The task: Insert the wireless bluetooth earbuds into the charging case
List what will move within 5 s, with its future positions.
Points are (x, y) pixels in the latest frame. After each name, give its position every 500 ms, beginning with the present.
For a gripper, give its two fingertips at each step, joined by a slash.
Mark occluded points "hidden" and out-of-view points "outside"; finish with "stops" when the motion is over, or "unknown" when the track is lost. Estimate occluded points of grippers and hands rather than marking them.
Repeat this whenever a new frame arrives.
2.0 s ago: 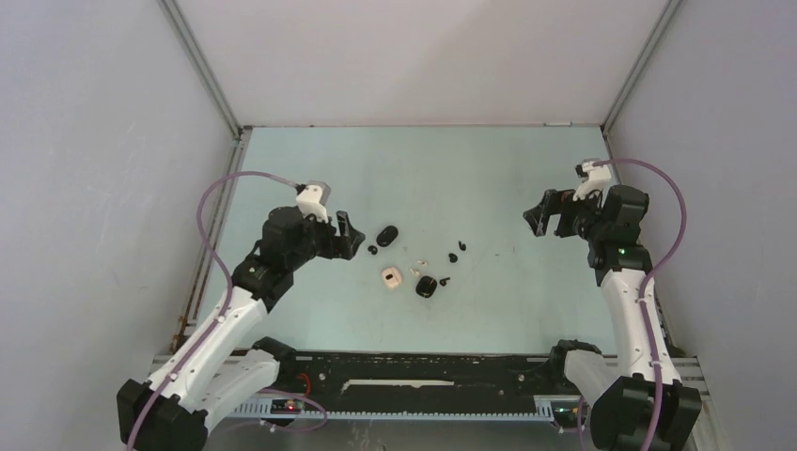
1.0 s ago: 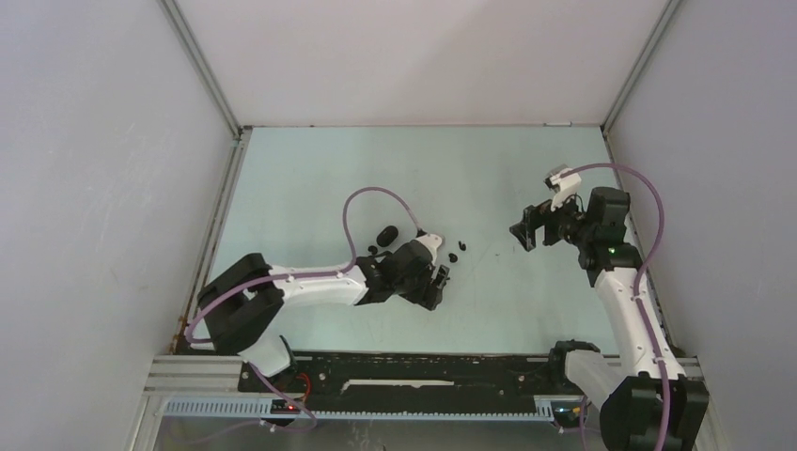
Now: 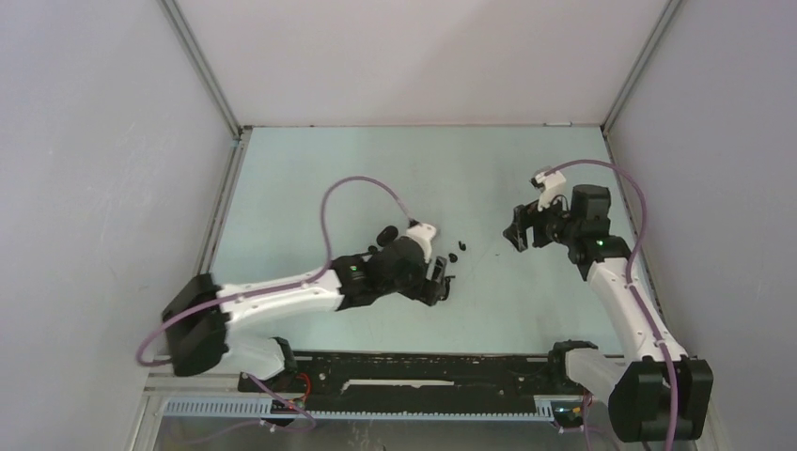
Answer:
black charging case with gold trim: (440, 289) (440, 289) (441, 289) (452, 291) (455, 292) (455, 291) (457, 289) (459, 287) (458, 288) (448, 294) (437, 301)
robot's left gripper: (417, 277)/(442, 289) (353, 271)/(381, 269) (337, 270)/(363, 263) (339, 271)/(365, 264) (342, 271)/(369, 265) (345, 271)/(371, 265) (347, 271)/(373, 266) (352, 270)/(378, 266) (368, 275)/(393, 274) (391, 278)/(414, 280) (428, 302)/(441, 308)
robot's right gripper: (503, 232)/(527, 221) (440, 272)/(461, 249) (430, 285)/(448, 258) (436, 287)/(453, 258) (447, 286)/(463, 261) (444, 295)/(462, 271) (456, 292)/(469, 276) (458, 297)/(468, 282) (458, 292)/(469, 275) (457, 296)/(463, 280) (455, 308)/(455, 290)

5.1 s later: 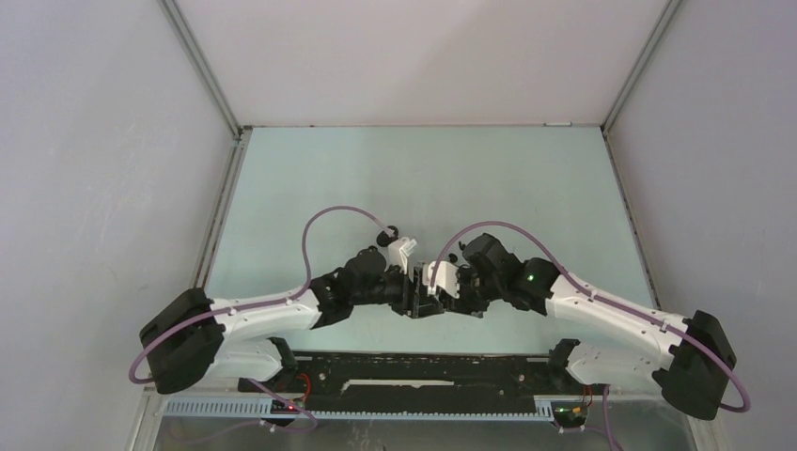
black charging case with gold trim: (436, 301) (435, 301) (438, 300) (447, 306) (448, 320) (453, 317) (454, 320) (456, 322) (459, 323) stops
robot's left gripper: (431, 304)/(443, 309) (442, 303)/(453, 305) (450, 302)/(454, 302) (443, 315)/(445, 316) (444, 320)/(445, 326) (452, 317)/(453, 323) (455, 320)/(457, 328) (457, 320)/(458, 327) (458, 324)/(460, 330) stops
robot's right gripper: (454, 309)/(455, 290) (455, 309)/(455, 291) (457, 310)/(457, 292) (458, 311)/(463, 276) (466, 318)/(463, 300) (461, 324)/(459, 316) (462, 325)/(461, 319) (464, 324)/(463, 316) (461, 317)/(460, 301) (463, 327)/(459, 304) (463, 314)/(462, 296)

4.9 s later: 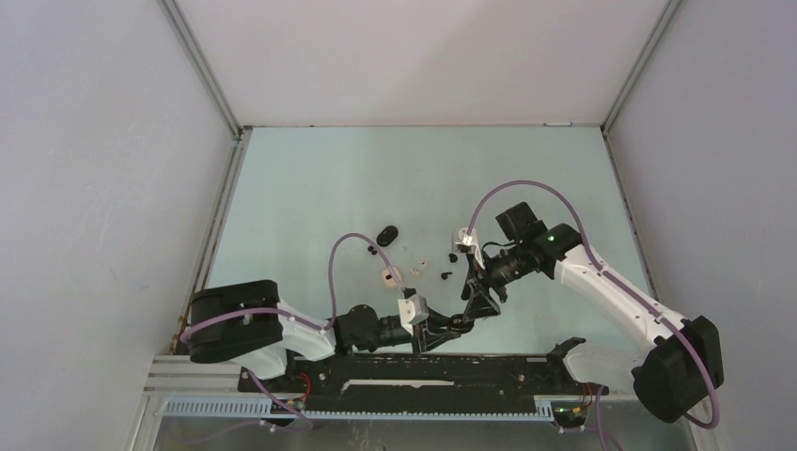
robot's right gripper: (463, 317)/(461, 299) (463, 308)/(463, 291) (471, 291)/(472, 272) (465, 321)/(461, 303) (463, 318)/(461, 311) (464, 316)/(462, 309) (464, 315)/(462, 308) (464, 315)/(462, 308) (464, 315)/(462, 308) (464, 315)/(462, 304) (464, 303)/(462, 290)

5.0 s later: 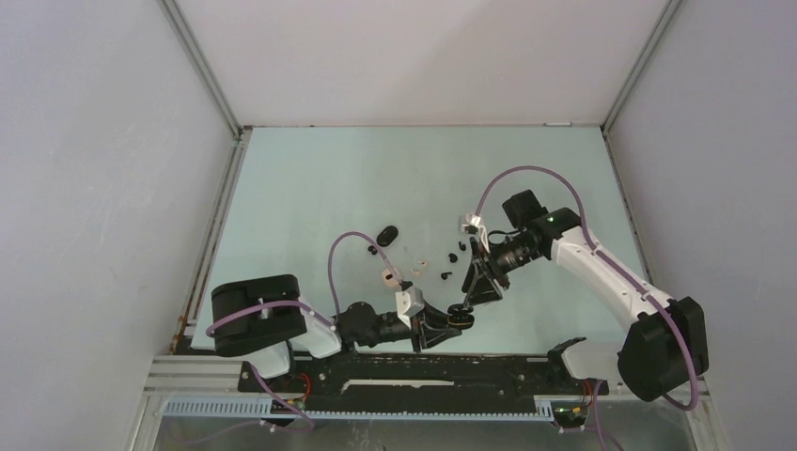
black charging case with gold trim: (460, 318) (443, 303) (429, 303) (423, 306) (425, 308) (425, 308) (424, 304) (423, 304) (422, 305) stops
robot's left gripper: (460, 323)/(462, 330) (444, 310)/(446, 316) (429, 309)/(432, 315) (425, 313)/(428, 318) (426, 314)/(429, 320) (427, 315)/(429, 321) (426, 311)/(429, 317) (425, 307)/(427, 313) (423, 309)/(426, 315) (424, 315)/(427, 320) (424, 317)/(427, 323)
robot's right gripper: (464, 303)/(462, 290) (473, 257)/(475, 252) (459, 259)/(463, 254) (439, 254)/(440, 250) (443, 277)/(445, 272) (449, 279)/(451, 274) (440, 276)/(444, 270) (434, 290)/(437, 284) (440, 302)/(442, 296) (435, 290)/(438, 283) (439, 291)/(441, 284)

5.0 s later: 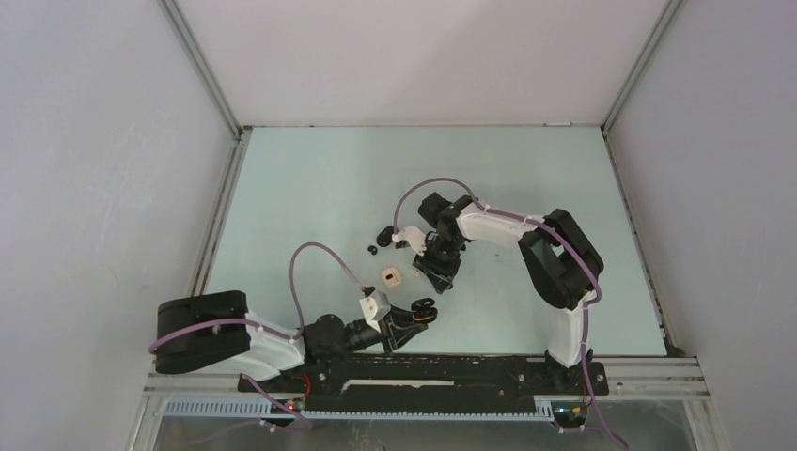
black charging case with gold trim: (423, 311) (425, 313) (425, 313) (425, 313) (426, 314) (426, 314) (426, 314) (435, 309) (441, 304) (440, 287) (438, 278)
robot's left gripper: (424, 318)/(427, 323) (425, 319)/(427, 325) (425, 319)/(427, 324) (425, 320)/(427, 325) (425, 320)/(428, 326) (425, 320)/(428, 326) (425, 321)/(428, 327) (432, 318)/(435, 324) (443, 311)/(445, 317) (441, 295)/(445, 300) (439, 285)/(443, 290)
robot's right gripper: (439, 292)/(441, 285) (443, 302)/(445, 295) (444, 285)/(446, 279) (446, 285)/(450, 278) (445, 290)/(449, 282) (445, 292)/(448, 285) (446, 290)/(448, 285) (455, 269)/(456, 264) (471, 218)/(472, 212) (468, 231)/(469, 225) (457, 252)/(457, 247)

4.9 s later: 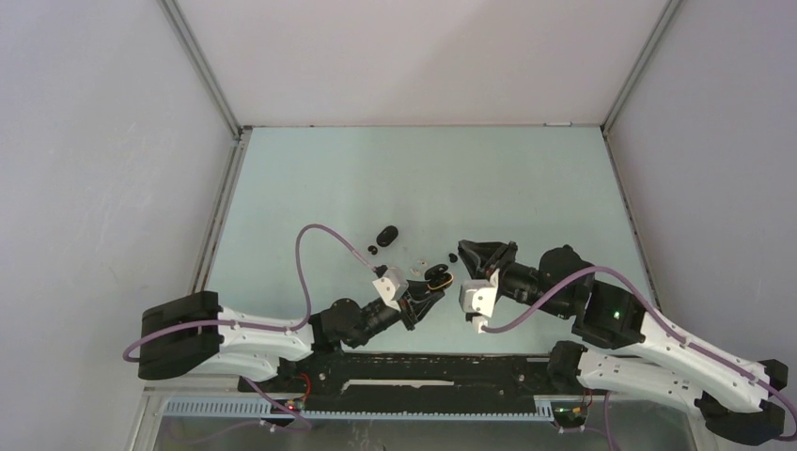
robot's right gripper: (458, 249)/(459, 244) (451, 263)/(451, 258) (446, 268)/(446, 263) (446, 269)/(446, 264) (447, 271)/(447, 266) (445, 272)/(445, 267) (445, 273)/(444, 269) (445, 275)/(444, 270) (446, 279)/(444, 269) (448, 290)/(440, 258) (467, 260)/(470, 223)

